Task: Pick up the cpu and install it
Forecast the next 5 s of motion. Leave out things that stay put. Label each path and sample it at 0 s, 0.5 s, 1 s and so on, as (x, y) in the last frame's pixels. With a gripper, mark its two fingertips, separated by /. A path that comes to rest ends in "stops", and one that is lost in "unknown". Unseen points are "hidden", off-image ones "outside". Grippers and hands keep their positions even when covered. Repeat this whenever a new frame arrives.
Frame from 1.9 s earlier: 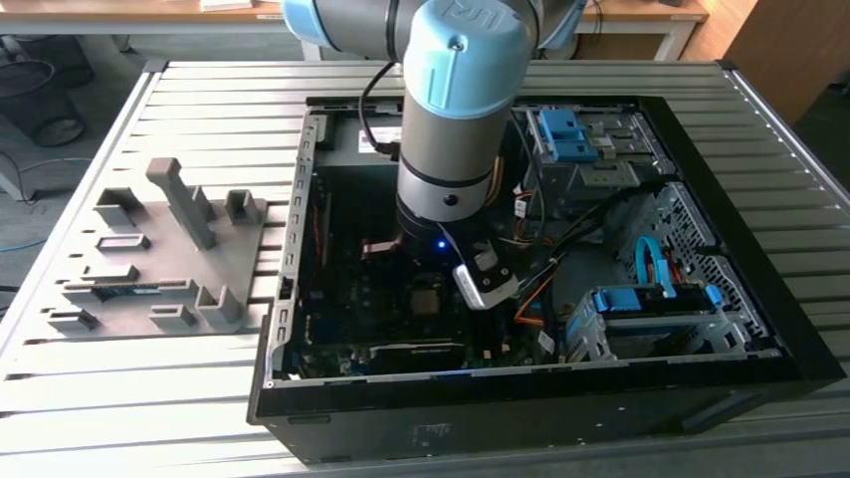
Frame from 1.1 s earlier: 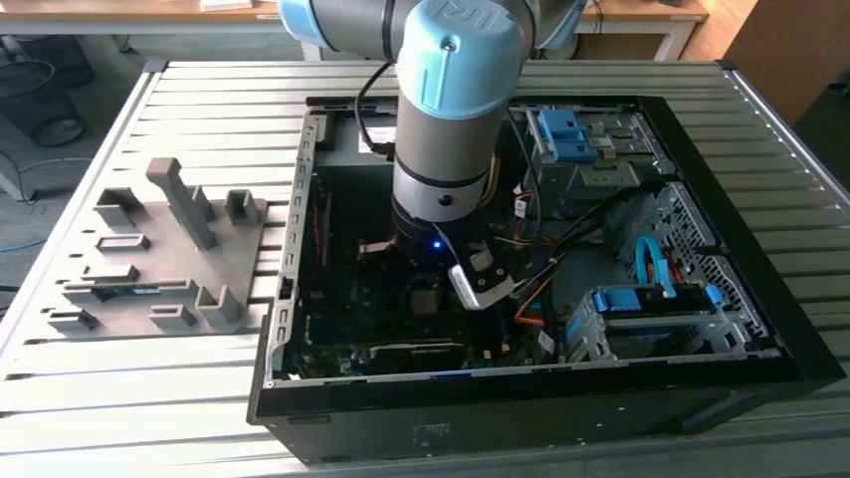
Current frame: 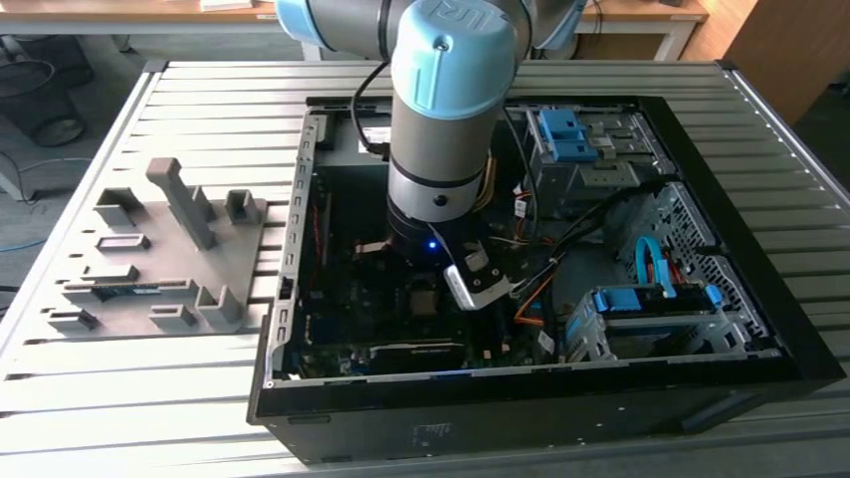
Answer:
gripper: (440, 301)/(398, 303) (440, 300)/(398, 302) (441, 294)/(397, 295) (441, 290)/(397, 291) (441, 288)/(399, 289) (433, 286)/(409, 287) (429, 285)/(420, 285) (426, 284)/(426, 284) (426, 284)/(426, 284) (432, 285)/(432, 285) (440, 284)/(440, 284)

